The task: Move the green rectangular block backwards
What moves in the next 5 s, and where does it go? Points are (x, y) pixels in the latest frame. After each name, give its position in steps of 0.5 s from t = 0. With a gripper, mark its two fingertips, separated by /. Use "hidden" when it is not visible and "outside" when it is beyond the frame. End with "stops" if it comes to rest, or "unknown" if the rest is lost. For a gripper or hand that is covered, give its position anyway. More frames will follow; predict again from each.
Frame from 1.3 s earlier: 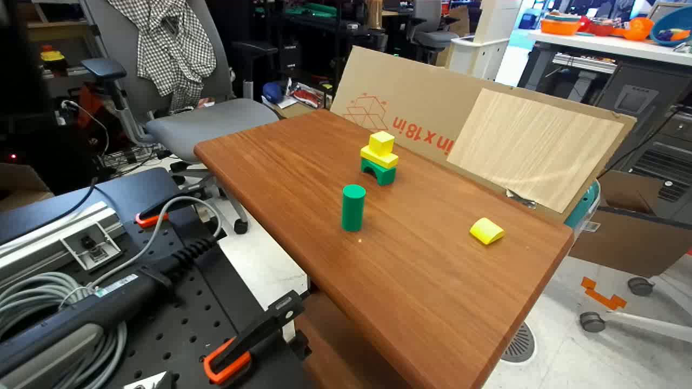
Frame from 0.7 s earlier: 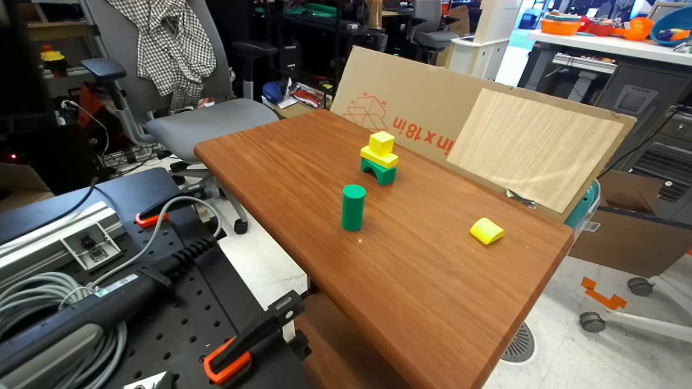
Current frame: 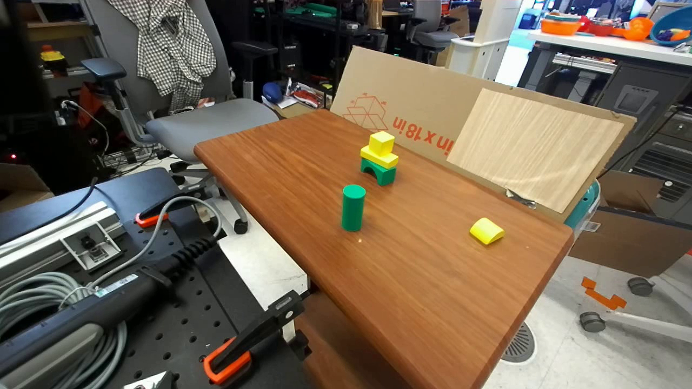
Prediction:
green cylinder block: (353, 207) (353, 207) (353, 207) (353, 207) (353, 207) (353, 207) (353, 207) (352, 201) (357, 189) (373, 173) (390, 167)
gripper: outside (27, 106)/(19, 41) (280, 166)/(236, 108) (368, 186)/(324, 146) (389, 210)/(348, 174) (384, 221)/(347, 187) (364, 220)/(342, 199) (357, 217)/(345, 205) (364, 204)/(352, 193) (380, 186)/(367, 175) (399, 179)/(386, 169)

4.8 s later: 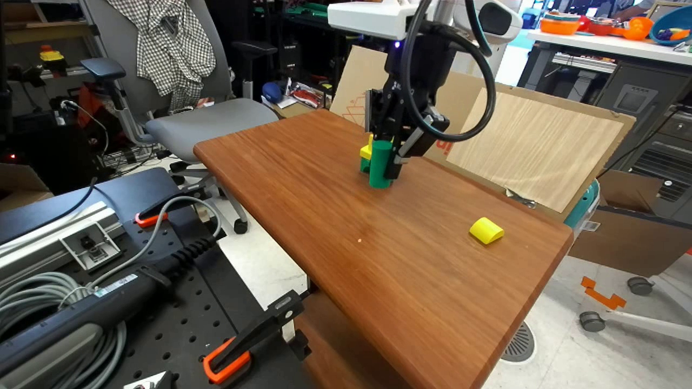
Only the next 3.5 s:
green cylinder block: (382, 164) (402, 173) (428, 187) (439, 189) (439, 194) stops
gripper: (389, 178)/(377, 169) (409, 188)/(396, 178) (437, 201)/(423, 191) (447, 203)/(433, 194) (454, 208)/(428, 191) (469, 198)/(427, 172) (447, 186)/(395, 156) (398, 188)/(343, 156)

